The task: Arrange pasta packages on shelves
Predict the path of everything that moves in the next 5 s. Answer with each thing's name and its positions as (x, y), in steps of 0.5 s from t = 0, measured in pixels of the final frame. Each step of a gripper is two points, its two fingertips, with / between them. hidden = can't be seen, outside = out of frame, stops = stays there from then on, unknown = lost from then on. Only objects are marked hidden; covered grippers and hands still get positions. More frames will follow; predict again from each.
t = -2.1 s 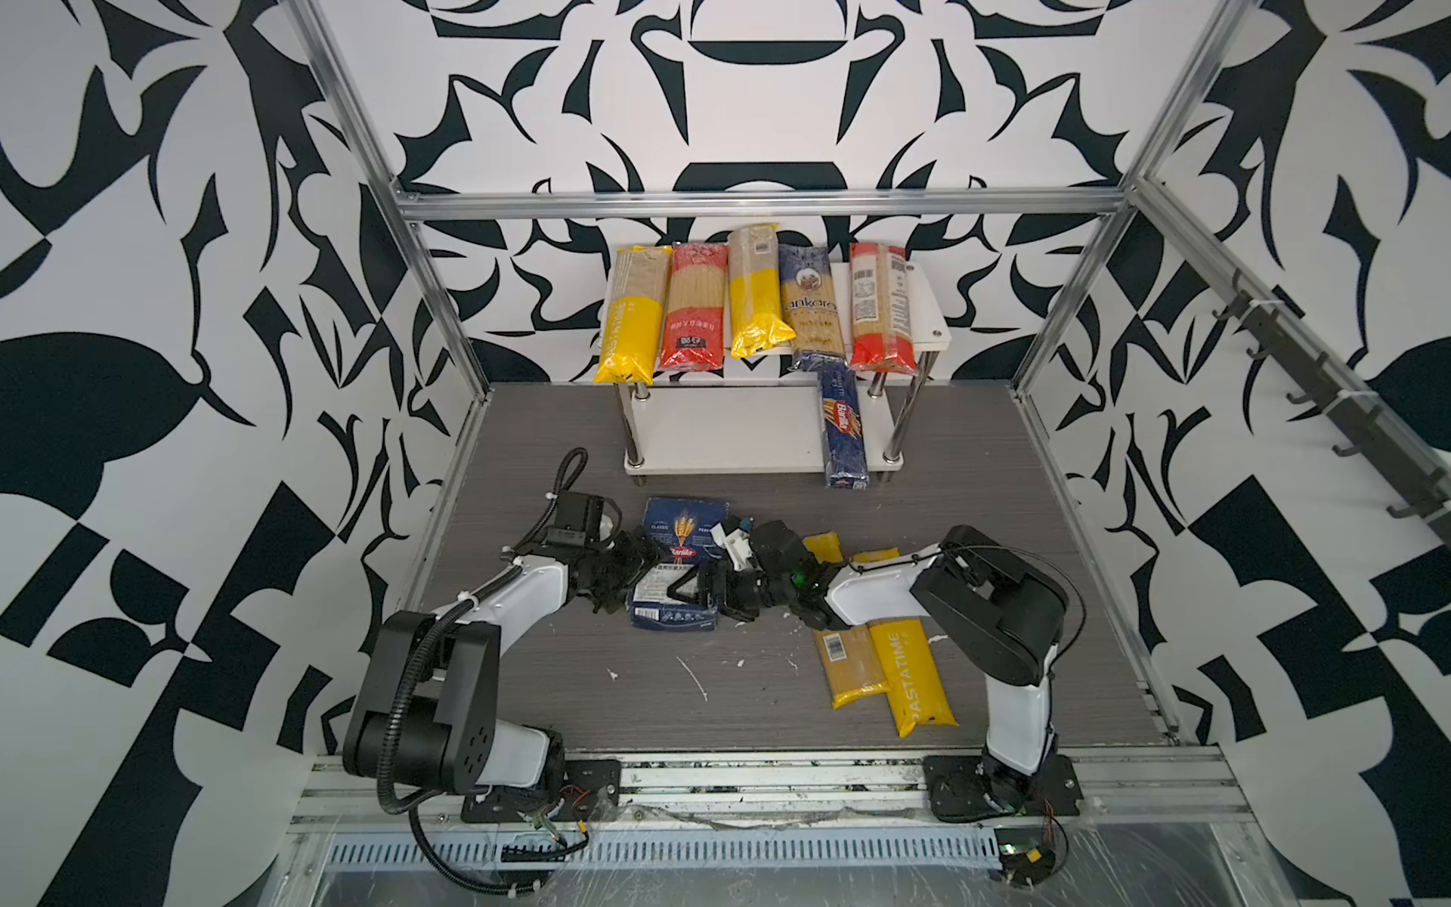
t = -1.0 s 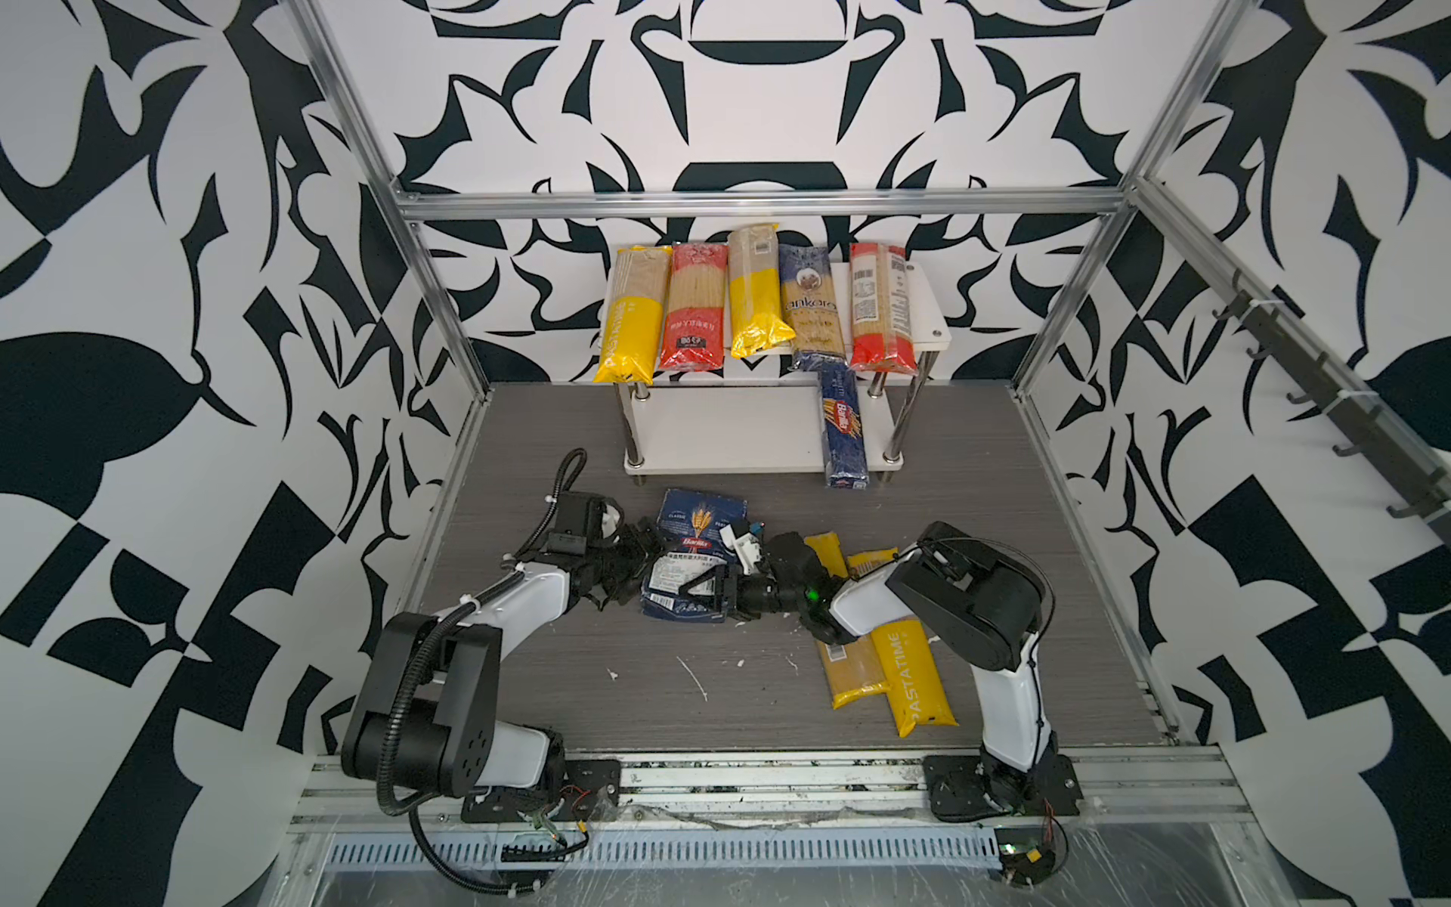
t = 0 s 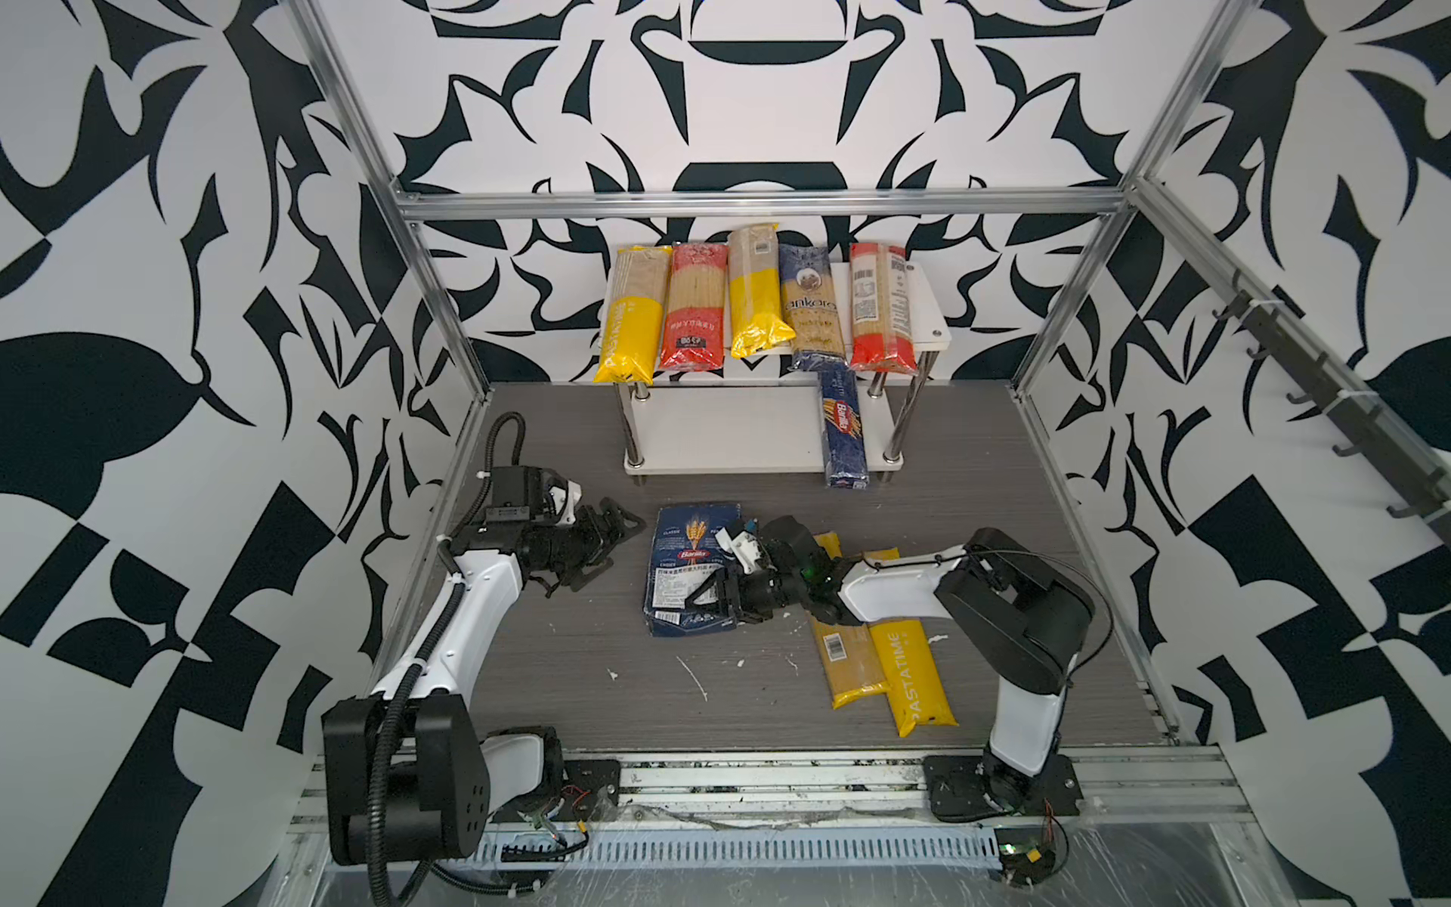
wide dark blue pasta bag: (694, 567) (705, 572) (716, 567) (725, 531) (735, 481) (727, 450) (714, 426) (703, 413) (690, 414) stops
robot's left gripper: (611, 559)/(644, 526) (602, 558)/(636, 526) (595, 543)/(630, 511) (590, 534)/(626, 501) (581, 521)/(622, 488) (575, 528)/(618, 495) (563, 529)/(605, 495) (557, 532)/(599, 496) (555, 540)/(595, 503) (559, 552)/(597, 514) (563, 549)/(600, 511)
robot's right gripper: (689, 605)/(709, 610) (699, 612)/(721, 613) (716, 601)/(737, 603) (724, 573)/(743, 573) (732, 512)/(748, 517) (722, 476)/(736, 482) (710, 447)/(723, 455) (699, 434)/(712, 443) (683, 440)/(696, 448) (683, 443)/(699, 451) (686, 445)/(718, 456)

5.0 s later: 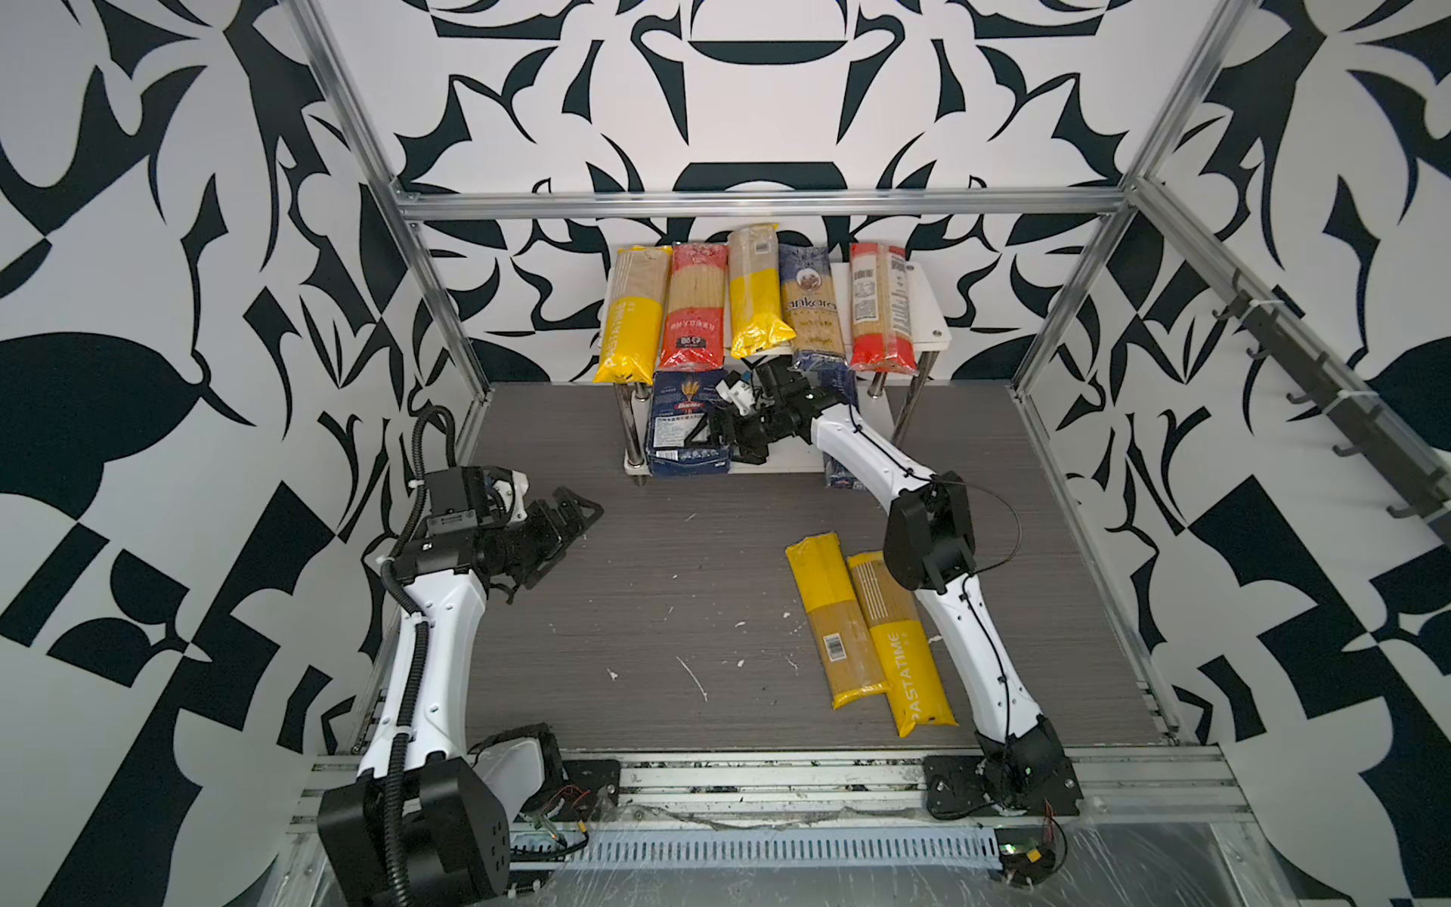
robot's left gripper: (563, 549)/(600, 511) (568, 542)/(602, 506) (570, 542)/(603, 507) (571, 544)/(603, 507) (569, 539)/(602, 501) (568, 539)/(600, 501) (576, 550)/(609, 513) (629, 560)/(670, 530) (699, 551)/(747, 531) (743, 519)/(795, 512) (728, 509)/(783, 508)
robot's right gripper: (686, 445)/(718, 456) (695, 446)/(730, 456) (690, 454)/(730, 462) (687, 438)/(727, 446) (691, 441)/(729, 449) (712, 465)/(752, 472) (726, 508)/(767, 514) (770, 554)/(814, 556) (825, 631)/(875, 632) (842, 667)/(897, 666) (834, 673)/(892, 667)

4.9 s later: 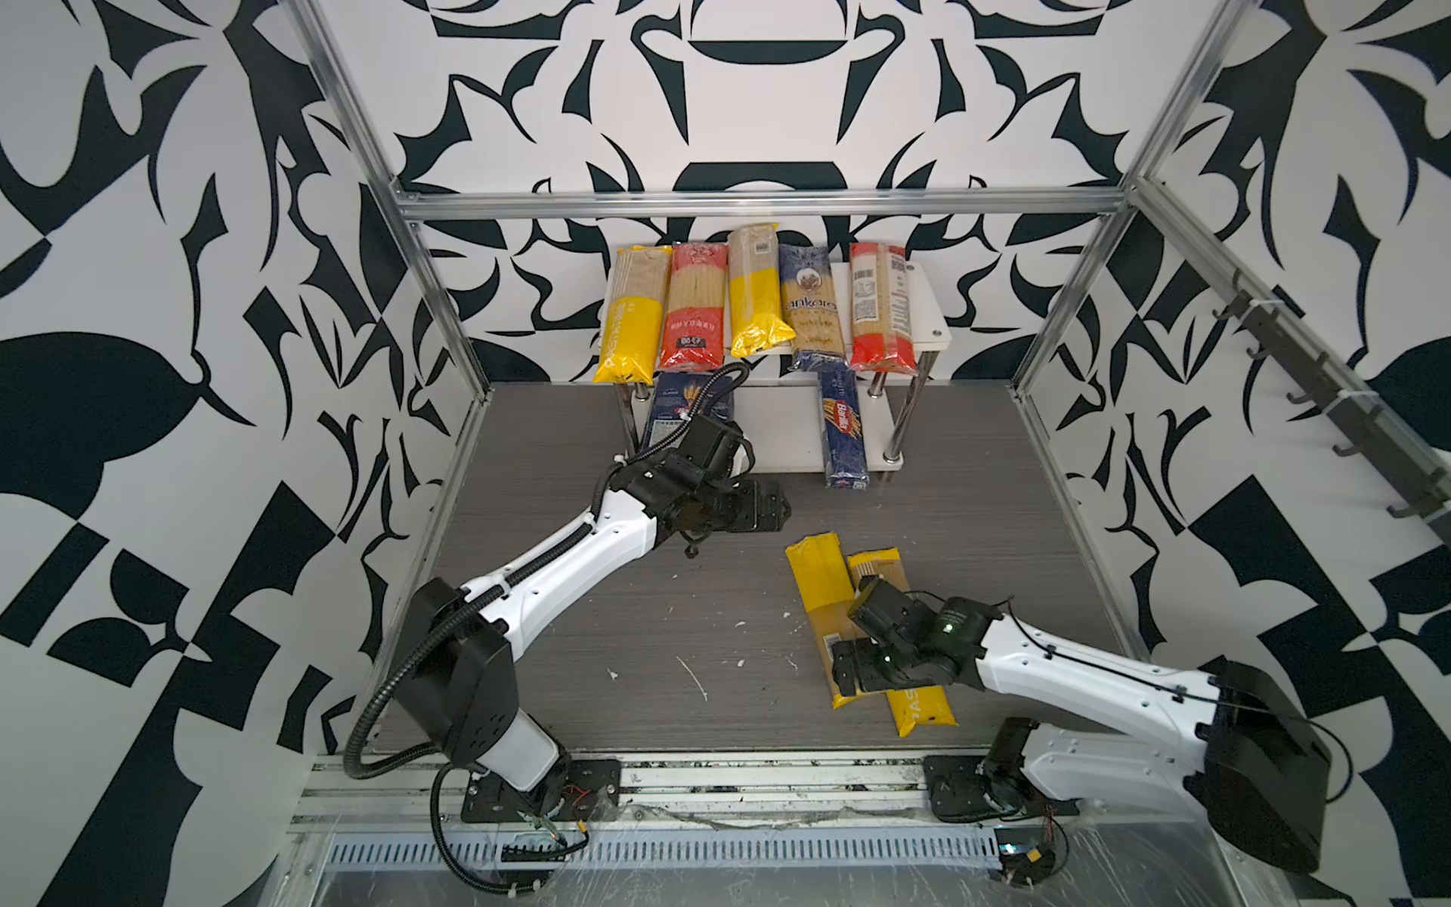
yellow spaghetti pack with barcode: (834, 619) (831, 618) (827, 616) (823, 614) (802, 613) (806, 614) (804, 599) (790, 578) (784, 545) (775, 483) (773, 438)
robot's left gripper: (733, 513)/(787, 510) (691, 523)/(748, 524) (642, 532)/(701, 529) (631, 532)/(691, 528) (626, 519)/(686, 516) (610, 513)/(671, 507) (596, 509)/(658, 500) (592, 509)/(654, 500) (588, 511)/(651, 500) (579, 506)/(643, 494) (574, 491)/(638, 478)
robot's right gripper: (837, 675)/(893, 669) (814, 670)/(869, 660) (810, 679)/(864, 666) (818, 670)/(841, 667) (794, 667)/(816, 665) (802, 667)/(825, 664) (802, 646)/(824, 646) (788, 619)/(807, 621) (784, 581)/(802, 584) (775, 517)/(791, 522) (771, 471)/(786, 477)

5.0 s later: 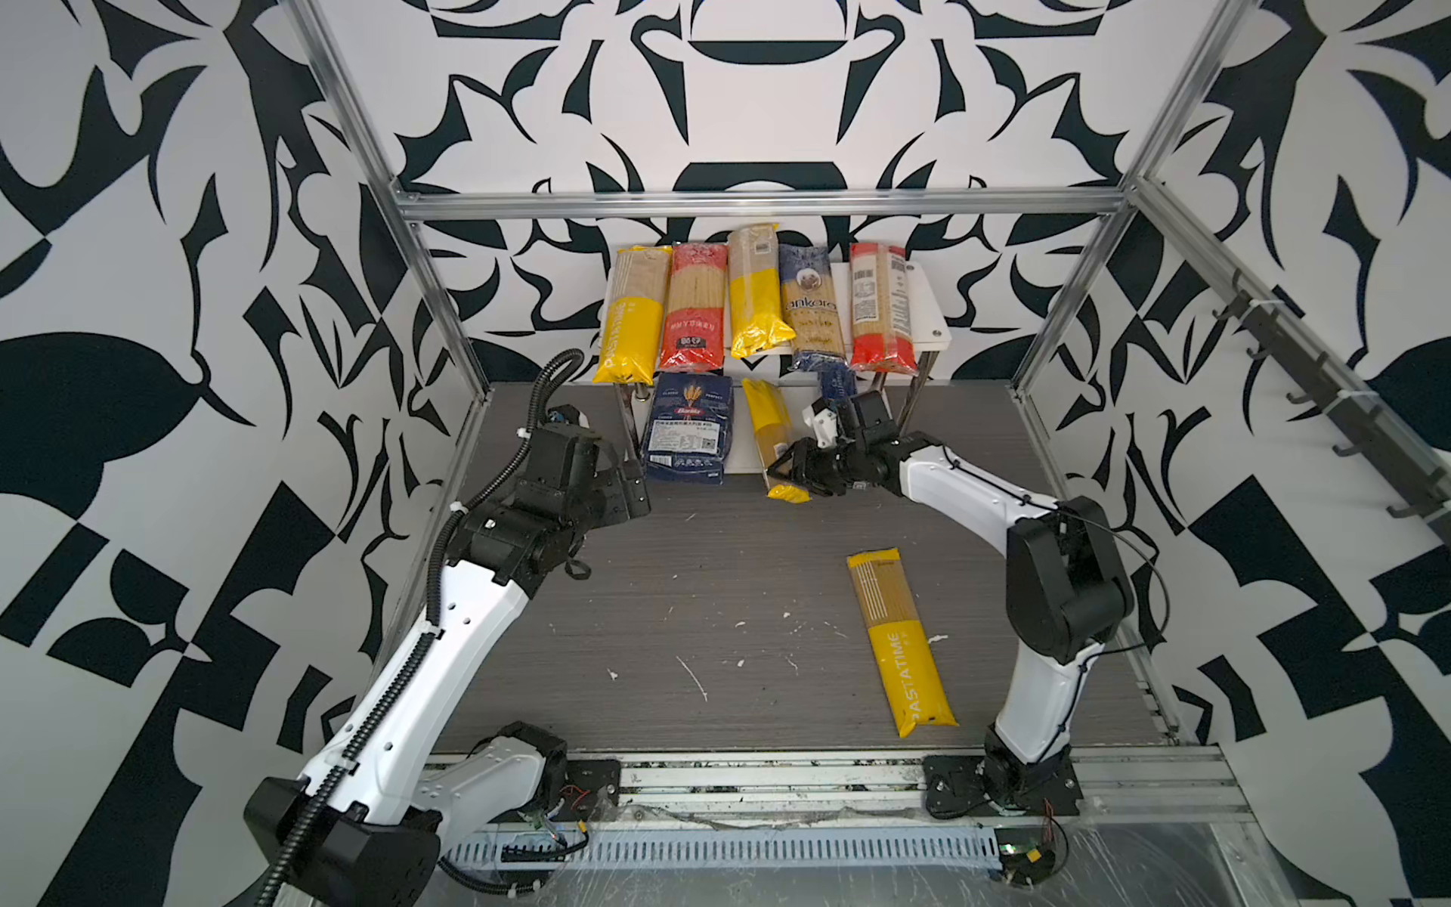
robot's left gripper: (573, 491)/(638, 478) (565, 478)/(629, 464) (556, 480)/(619, 464) (547, 491)/(611, 474) (540, 505)/(604, 487) (533, 524)/(598, 505) (540, 528)/(604, 507) (580, 511)/(637, 492) (627, 499)/(677, 482) (678, 494)/(730, 484) (690, 485)/(743, 476)
robot's right gripper: (771, 471)/(786, 477) (762, 450)/(775, 458) (750, 444)/(762, 452) (744, 447)/(757, 455) (741, 444)/(762, 455) (732, 449)/(764, 463) (735, 470)/(770, 483) (786, 528)/(834, 537) (877, 620)/(934, 638) (907, 649)/(967, 673) (905, 664)/(968, 685)

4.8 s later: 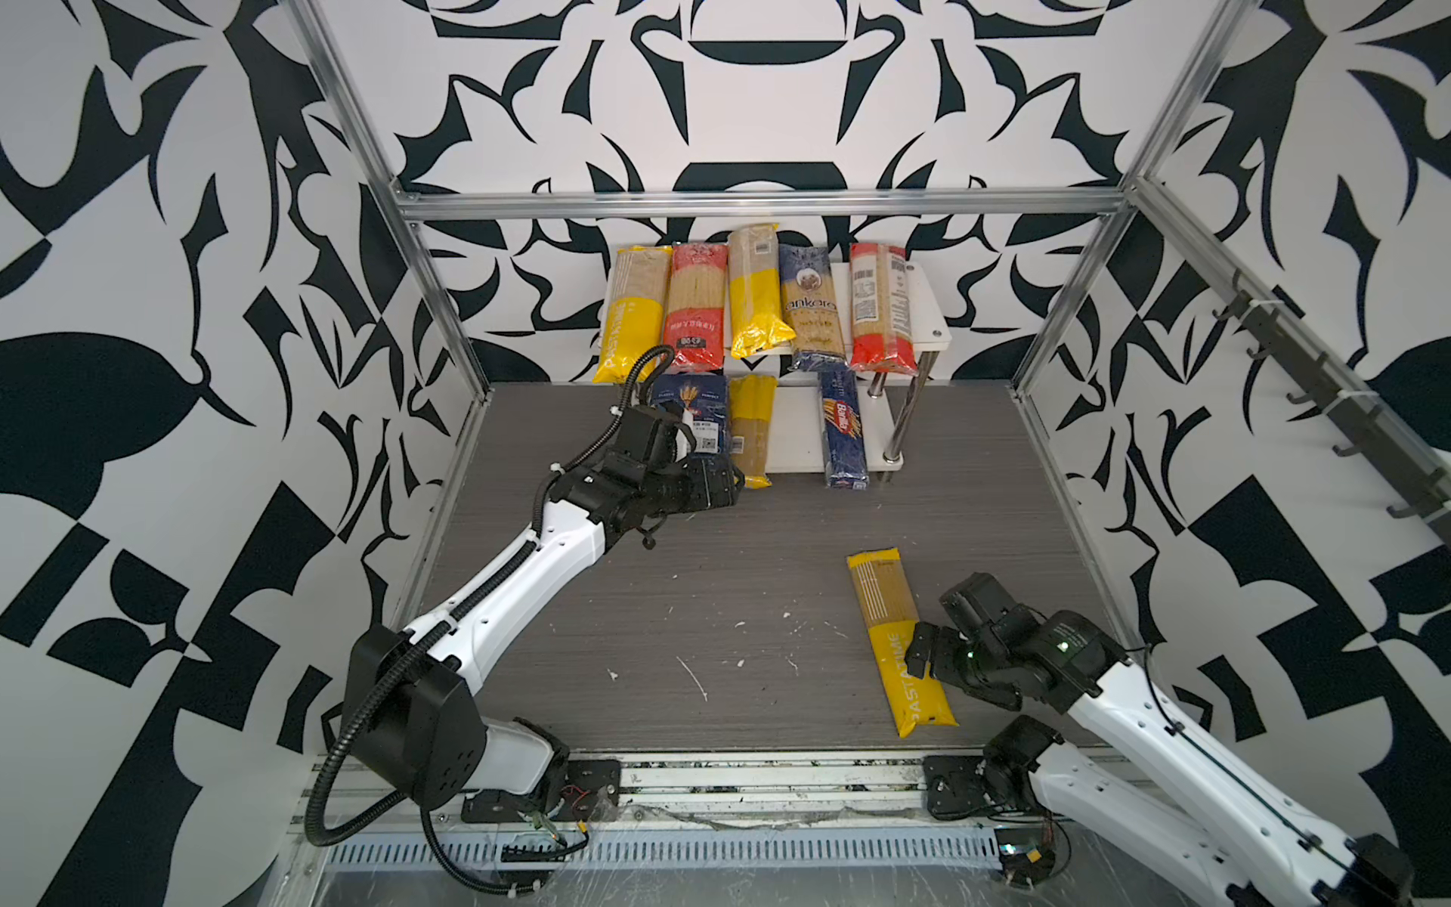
yellow spaghetti pack with lettering: (900, 642) (900, 642) (900, 642) (879, 630) (841, 609) (823, 600) (816, 596) (811, 590) (785, 585) (781, 592) (810, 598)
robot's left gripper: (690, 488)/(742, 479) (687, 482)/(740, 474) (678, 481)/(733, 476) (664, 483)/(720, 479) (630, 486)/(689, 480) (620, 496)/(680, 490) (626, 498)/(685, 493) (625, 495)/(685, 491) (623, 504)/(683, 502) (624, 493)/(684, 487) (623, 485)/(683, 476)
robot's right gripper: (907, 658)/(970, 681) (891, 666)/(953, 684) (875, 678)/(936, 689) (872, 680)/(908, 682) (799, 649)/(842, 643) (790, 639)/(846, 632) (798, 650)/(854, 644) (814, 648)/(843, 647) (768, 631)/(790, 634) (785, 648)/(802, 652) (815, 644)/(830, 652)

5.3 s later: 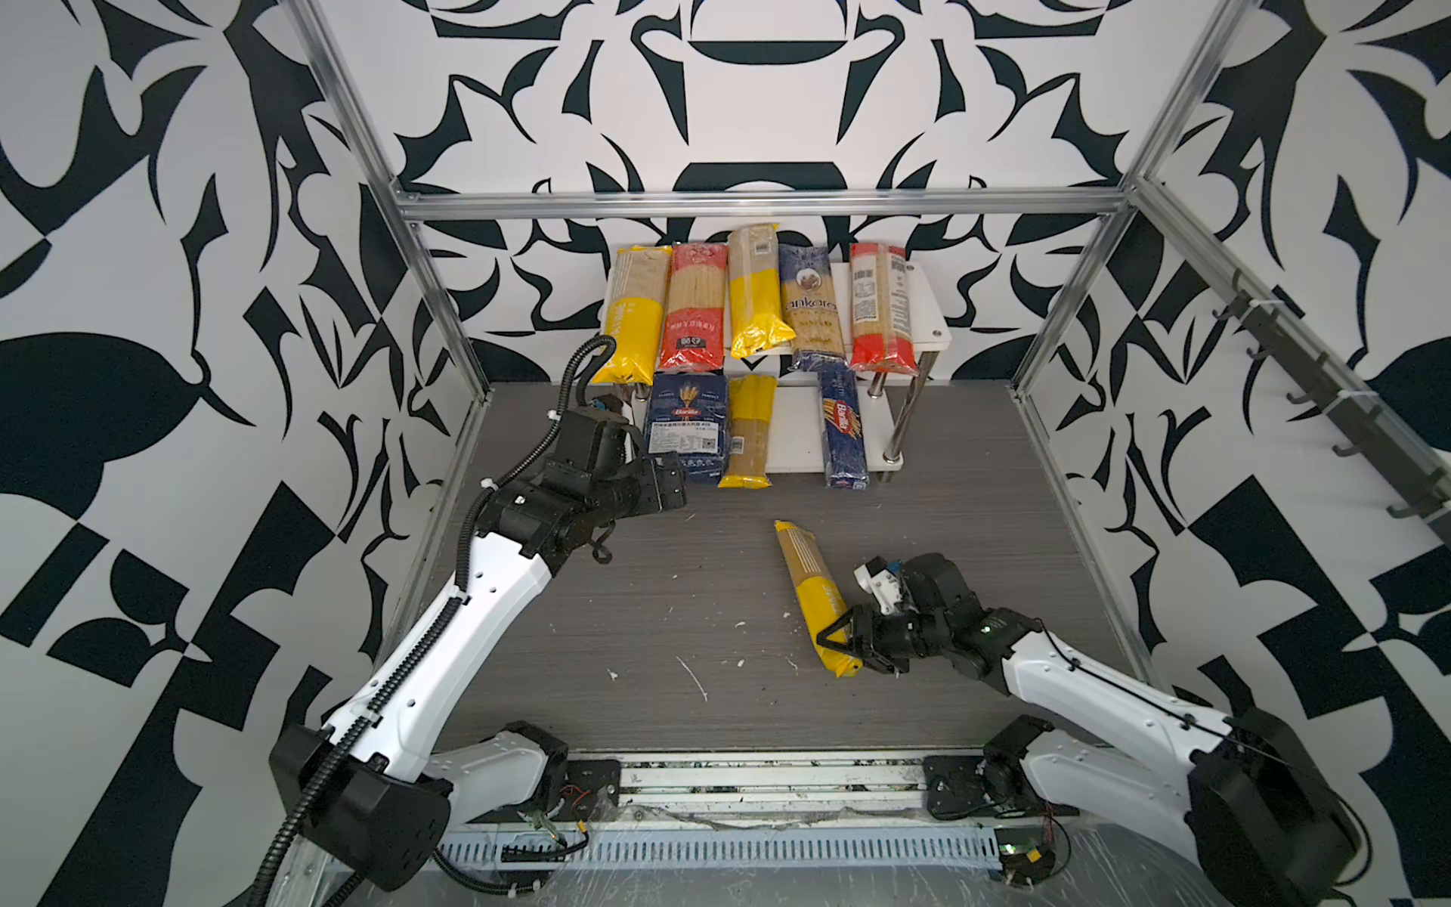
yellow spaghetti pack with lettering: (819, 596) (816, 585) (814, 551) (810, 487) (794, 424) (801, 421) (800, 424) stops
robot's left gripper: (624, 483)/(683, 472) (625, 476)/(685, 466) (626, 459)/(687, 450) (627, 458)/(687, 450) (620, 461)/(679, 451) (593, 456)/(653, 443) (586, 460)/(646, 445) (573, 471)/(633, 456) (546, 501)/(608, 482) (540, 532)/(602, 512) (524, 534)/(587, 515)
robot's right gripper: (820, 639)/(834, 648) (820, 624)/(833, 635) (818, 591)/(829, 602) (814, 522)/(825, 534) (795, 452)/(806, 464) (798, 447)/(812, 457) (796, 436)/(816, 449) (791, 435)/(812, 447) (783, 485)/(805, 494) (822, 544)/(847, 551) (881, 563)/(938, 559)

